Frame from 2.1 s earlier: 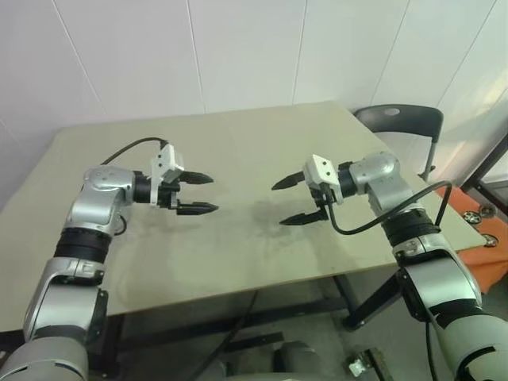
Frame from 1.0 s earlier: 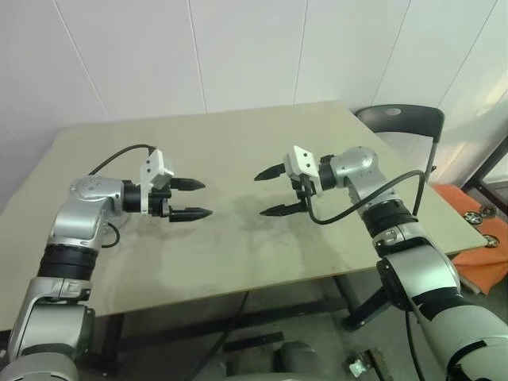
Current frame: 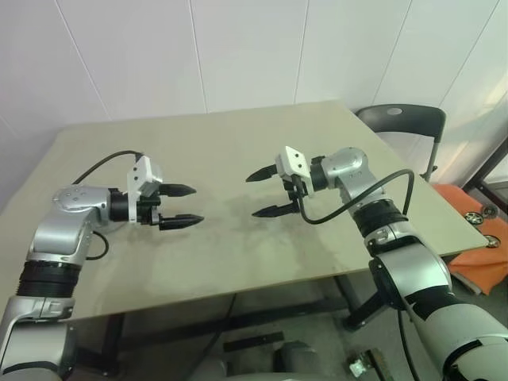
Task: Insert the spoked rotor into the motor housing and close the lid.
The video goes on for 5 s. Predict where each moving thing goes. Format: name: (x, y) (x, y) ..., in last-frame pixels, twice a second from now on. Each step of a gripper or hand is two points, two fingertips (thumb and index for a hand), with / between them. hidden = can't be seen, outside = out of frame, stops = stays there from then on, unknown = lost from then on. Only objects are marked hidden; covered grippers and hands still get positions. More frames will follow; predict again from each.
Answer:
round motor housing: (108, 216) (108, 216) (108, 216) hidden hidden (108, 216) (108, 216) (108, 216) (108, 216) (103, 216) (69, 217)
round grey motor lid: (107, 212) hidden hidden hidden hidden (107, 212) (107, 212) (107, 212) (107, 212) (102, 212) (68, 212)
left gripper: (197, 190)/(204, 218) (194, 193)/(203, 219) (193, 194)/(203, 218) (187, 187)/(201, 210) (161, 174)/(185, 182) (140, 165)/(172, 162) (131, 172)/(164, 167) (127, 178)/(161, 174) (133, 172)/(167, 169) (137, 172)/(170, 168) (147, 167)/(179, 165)
right gripper: (245, 181)/(252, 215) (242, 182)/(249, 217) (242, 183)/(247, 217) (229, 179)/(232, 213) (259, 166)/(241, 186) (283, 156)/(250, 165) (290, 160)/(258, 166) (285, 157)/(253, 164) (283, 155)/(251, 163) (283, 154)/(251, 163) (287, 153)/(255, 161)
human hand on the left: outside outside outside outside outside outside outside outside outside (67, 202)/(106, 212) (48, 208)/(78, 219)

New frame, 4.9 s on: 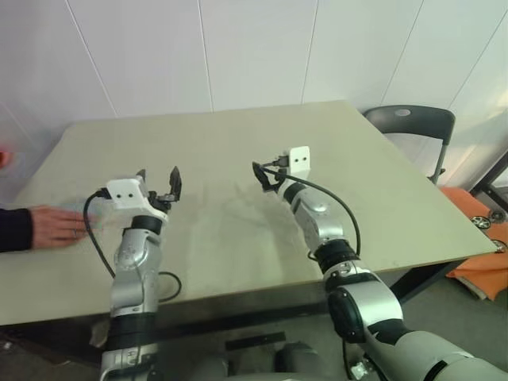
round motor housing: (83, 217) (35, 215) (21, 209) (16, 209) (21, 214) (26, 219) (28, 221) (28, 221) (27, 218) (29, 215) (28, 213)
round grey motor lid: (83, 212) (32, 207) (18, 198) (7, 188) (5, 192) (2, 196) (1, 198) (2, 195) (3, 192) (4, 189) (4, 186)
spoked rotor: hidden hidden (14, 202) (14, 202) (20, 208) (26, 214) (28, 216) (27, 215) (27, 213) (28, 209) (28, 207)
left gripper: (144, 168)/(176, 166) (158, 165)/(189, 163) (166, 166)/(196, 163) (169, 164)/(199, 161) (166, 164)/(196, 160) (162, 164)/(193, 160) (157, 163)/(187, 158) (153, 162)/(183, 156) (157, 157)/(187, 151) stops
right gripper: (285, 153)/(253, 162) (294, 153)/(263, 161) (302, 155)/(270, 163) (301, 151)/(270, 159) (296, 151)/(265, 160) (292, 151)/(261, 161) (287, 151)/(256, 161) (289, 151)/(258, 160) (290, 151)/(259, 160) (286, 147)/(253, 158) (284, 150)/(250, 160)
human hand on the left: (67, 208)/(98, 217) (10, 209)/(37, 219) (6, 208)/(38, 213) (4, 207)/(36, 209) (5, 210)/(33, 216) (7, 213)/(30, 222) (9, 207)/(30, 219) (20, 207)/(39, 215) (21, 210)/(38, 213) (20, 207)/(37, 212) (19, 206)/(35, 212)
human hand on the right: (1, 167)/(9, 160) (2, 202)/(47, 203) (2, 192)/(41, 207) (1, 178)/(33, 199) (0, 177)/(21, 190) (0, 176)/(9, 180) (4, 193)/(16, 198) (18, 196)/(38, 210) (18, 196)/(34, 206) (11, 193)/(28, 203) (15, 197)/(34, 203)

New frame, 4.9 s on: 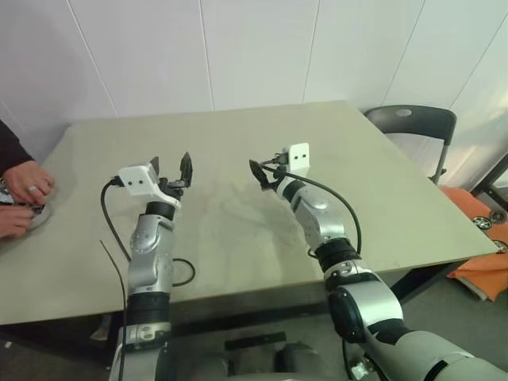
round grey motor lid: (4, 187) (4, 184) (3, 183) (1, 190) (1, 193) hidden hidden hidden (1, 198) stops
spoked rotor: (28, 207) (26, 204) (24, 202) (20, 208) (22, 211) (21, 210) (20, 209) (18, 210) (19, 209) (17, 208) (16, 236)
left gripper: (157, 156)/(187, 152) (161, 158)/(191, 154) (166, 163)/(195, 158) (167, 166)/(195, 160) (171, 166)/(199, 160) (173, 164)/(200, 158) (173, 163)/(200, 157) (171, 167)/(198, 162) (147, 185)/(176, 178) (144, 186)/(173, 179) (148, 179)/(177, 172)
right gripper: (283, 150)/(249, 160) (287, 153)/(255, 162) (288, 159)/(256, 168) (284, 163)/(252, 172) (281, 163)/(249, 172) (282, 161)/(250, 170) (283, 160)/(252, 169) (283, 160)/(252, 168) (310, 167)/(280, 174) (311, 168)/(281, 174) (307, 164)/(277, 171)
human hand on the left: (19, 207)/(35, 213) (17, 202)/(33, 208) (14, 200)/(30, 206) (12, 205)/(27, 212) (10, 207)/(25, 214) (9, 207)/(25, 213) (10, 206)/(27, 213) (10, 207)/(25, 218) (10, 208)/(25, 216) (8, 207)/(21, 215) (1, 236)/(9, 250)
human hand on the right: (15, 198)/(33, 203) (15, 194)/(36, 201) (12, 189)/(30, 198) (6, 192)/(20, 206) (7, 195)/(23, 206) (7, 197)/(25, 206) (7, 198)/(25, 205) (7, 195)/(21, 207) (10, 200)/(30, 214) (19, 192)/(38, 204) (26, 183)/(38, 191)

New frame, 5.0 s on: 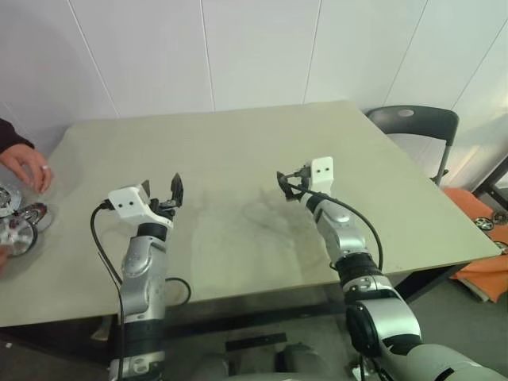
spoked rotor: (16, 236) (14, 205) (13, 175) hidden hidden hidden hidden hidden (21, 161) (25, 177) (63, 201)
left gripper: (148, 179)/(177, 172) (148, 176)/(177, 169) (148, 173)/(178, 166) (149, 172)/(179, 165) (151, 170)/(181, 164) (153, 169)/(183, 163) (152, 169)/(182, 162) (155, 169)/(184, 162) (163, 168)/(192, 162) stops
human hand on the left: (1, 236)/(9, 250) (2, 211)/(23, 212) (4, 187)/(37, 174) outside outside outside outside outside (32, 229)/(37, 240) (26, 199)/(30, 211) (52, 194)/(71, 214)
human hand on the right: (26, 183)/(38, 191) (19, 170)/(31, 174) (12, 157)/(24, 156) outside outside outside outside outside (2, 151)/(26, 190) (8, 165)/(37, 175) (71, 174)/(92, 174)

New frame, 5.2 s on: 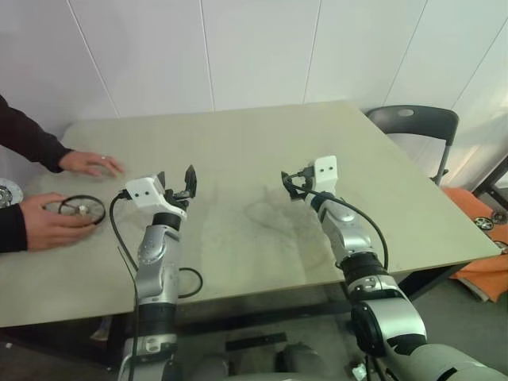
round motor housing: hidden hidden hidden hidden (73, 206) (233, 173) (242, 223) (244, 223) hidden hidden hidden
round grey motor lid: (3, 196) (3, 196) (3, 196) (4, 195) (50, 175) (220, 121) (236, 185) stops
spoked rotor: (82, 210) (153, 213) (183, 225) (173, 221) (173, 221) (173, 221) (173, 221) (173, 221) hidden hidden hidden
small metal washer: hidden hidden hidden hidden (76, 221) (76, 221) (76, 221) hidden hidden hidden (292, 222)
human hand on the left: (66, 197)/(93, 220) (139, 202)/(155, 214) (157, 218)/(171, 228) (97, 210)/(107, 228) (89, 191)/(101, 193) (234, 174)/(260, 155) (204, 214)/(230, 212) (99, 209)/(108, 215) (181, 216)/(193, 217) (263, 222)/(277, 219) (255, 223)/(276, 219)
human hand on the right: (101, 175)/(118, 176) (119, 172)/(133, 165) (120, 172)/(133, 165) (119, 172)/(134, 165) (121, 171)/(135, 164) outside outside (120, 172)/(133, 165) outside outside (120, 172)/(135, 164)

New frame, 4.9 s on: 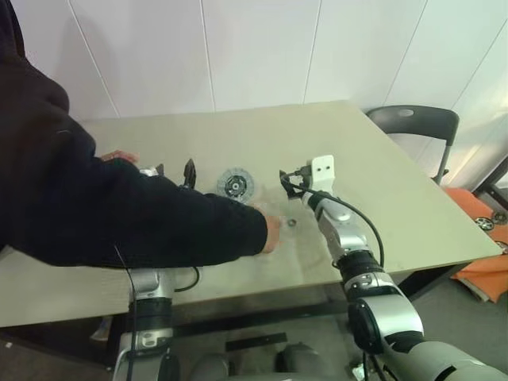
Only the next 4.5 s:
left gripper: (162, 164)/(190, 158) (150, 176)/(180, 170) (119, 192)/(151, 186) (114, 191)/(147, 184) (114, 190)/(147, 183) (110, 190)/(142, 182) (104, 191)/(136, 183) (104, 190)/(137, 183) (72, 196)/(108, 187) (85, 195)/(120, 187)
right gripper: (310, 162)/(279, 170) (327, 167)/(299, 175) (339, 167)/(310, 174) (341, 167)/(313, 174) (341, 166)/(313, 174) (338, 166)/(310, 174) (334, 166)/(306, 174) (336, 168)/(308, 176) (353, 165)/(326, 173) (342, 167)/(315, 175)
human hand on the left: (258, 224)/(279, 222) (200, 209)/(222, 202) (20, 164)/(40, 175) (15, 199)/(31, 214) outside outside outside outside outside outside

